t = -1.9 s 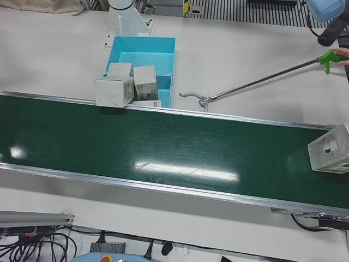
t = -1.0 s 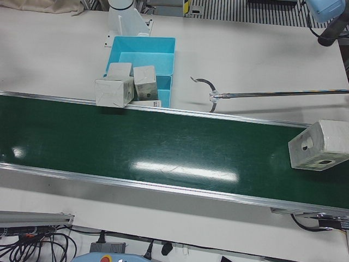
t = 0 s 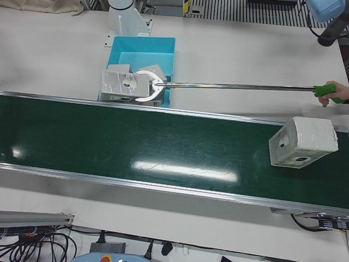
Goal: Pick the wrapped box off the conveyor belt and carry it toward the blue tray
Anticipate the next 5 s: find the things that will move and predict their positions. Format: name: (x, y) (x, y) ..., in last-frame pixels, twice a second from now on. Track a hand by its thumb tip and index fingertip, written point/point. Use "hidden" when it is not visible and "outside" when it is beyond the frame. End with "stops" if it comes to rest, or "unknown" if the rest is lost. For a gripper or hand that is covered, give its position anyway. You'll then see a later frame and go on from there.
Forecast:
large wrapped white box: (303, 142) (290, 141) (279, 139) (267, 138) (256, 137) (244, 136) (233, 134) (221, 133) (210, 131) (198, 130) (186, 129)
reacher tool with green handle: (246, 87) (256, 76) (266, 76) (275, 79) (292, 79) (323, 74) (345, 68) (319, 49) (294, 35) (272, 49) (249, 63)
blue plastic tray: (135, 93) (135, 93) (135, 93) (135, 93) (157, 94) (216, 96) (268, 98) (284, 98) (298, 98) stops
blue plastic tray: (142, 61) (142, 61) (142, 61) (142, 61) (142, 61) (142, 61) (142, 61) (142, 61) (141, 63) (138, 74) (134, 85)
medium wrapped white box: (124, 87) (122, 93) (120, 95) (119, 95) (141, 95) (203, 97) (258, 98) (277, 99) (293, 99) stops
small white carton: (119, 77) (118, 77) (119, 77) (119, 76) (140, 77) (197, 79) (247, 81) (264, 81) (279, 81) stops
small white carton: (153, 82) (155, 84) (153, 84) (151, 84) (171, 83) (228, 80) (280, 77) (298, 75) (314, 74) stops
flat white labelled box: (145, 106) (146, 108) (147, 108) (147, 108) (170, 108) (232, 107) (287, 106) (307, 104) (323, 102) stops
human hand on the right: (322, 97)/(324, 105) (341, 89)/(340, 98) outside outside outside outside outside outside outside outside (317, 70)/(328, 75)

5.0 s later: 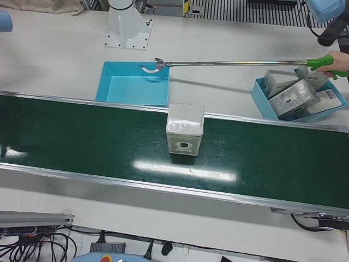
large wrapped white box: (185, 129) (173, 128) (162, 126) (151, 125) (140, 124) (130, 123) (119, 121) (109, 120) (99, 120) (88, 118) (78, 117)
reacher tool with green handle: (248, 64) (262, 44) (271, 29) (265, 39) (259, 47) stops
blue plastic tray: (298, 98) (298, 98) (298, 98) (298, 98) (300, 97) (311, 92) (322, 87) (320, 83) (315, 80) (291, 75) (265, 71)
blue plastic tray: (134, 86) (133, 90) (133, 93) stops
medium wrapped white box: (293, 99) (293, 99) (293, 99) (293, 99) (296, 100) (314, 101) (331, 103) (330, 104) (323, 104) (320, 103) (318, 103)
small white carton: (279, 81) (279, 81) (279, 81) (279, 81) (282, 83) (300, 92) (317, 101) (316, 107) (310, 112) (309, 114) (309, 116)
small white carton: (314, 74) (314, 74) (314, 74) (314, 74) (316, 75) (330, 81) (343, 88) hidden hidden hidden hidden
flat white labelled box: (323, 102) (323, 102) (323, 102) (323, 102) (323, 102) hidden hidden hidden (341, 121) stops
left robot hand: outside outside outside outside outside outside (17, 84)/(8, 140) (13, 82)/(8, 141) (9, 80)/(8, 142) (13, 85)/(9, 143) (18, 90)/(10, 144)
human hand on the right: (317, 70)/(328, 75) outside outside outside (330, 77)/(332, 69) outside outside outside outside outside (312, 53)/(302, 46)

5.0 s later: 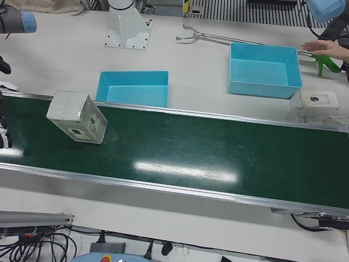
large wrapped white box: (77, 117) (67, 116) (57, 115) (48, 114) (39, 112) (31, 111) (25, 108) (28, 95) (30, 82) (59, 66) (91, 54)
reacher tool with green handle: (260, 46) (261, 45) (273, 39) (317, 39) (324, 46) (291, 53) (262, 59) (253, 63) (243, 67) (231, 67) (221, 67)
blue plastic tray: (264, 70) (264, 70) (264, 70) (264, 70) (247, 68) (218, 63) (192, 59) (181, 59) (171, 60) (159, 61) (151, 62)
left robot hand: (19, 90)/(10, 144) (21, 89)/(13, 144) (22, 89)/(14, 144) (23, 90)/(17, 145) (24, 90)/(18, 145) (24, 91)/(18, 145) (24, 90)/(20, 142) (26, 78)/(26, 123) (28, 66)/(33, 103) (57, 49)/(60, 83) (92, 34)/(88, 69)
human hand on the right: (312, 53)/(302, 46) (314, 64)/(312, 54) (331, 62)/(331, 61) outside outside outside (330, 68)/(327, 75) (321, 73)/(315, 71) (312, 77)/(302, 68) (297, 77)/(287, 65) (285, 75)/(276, 63)

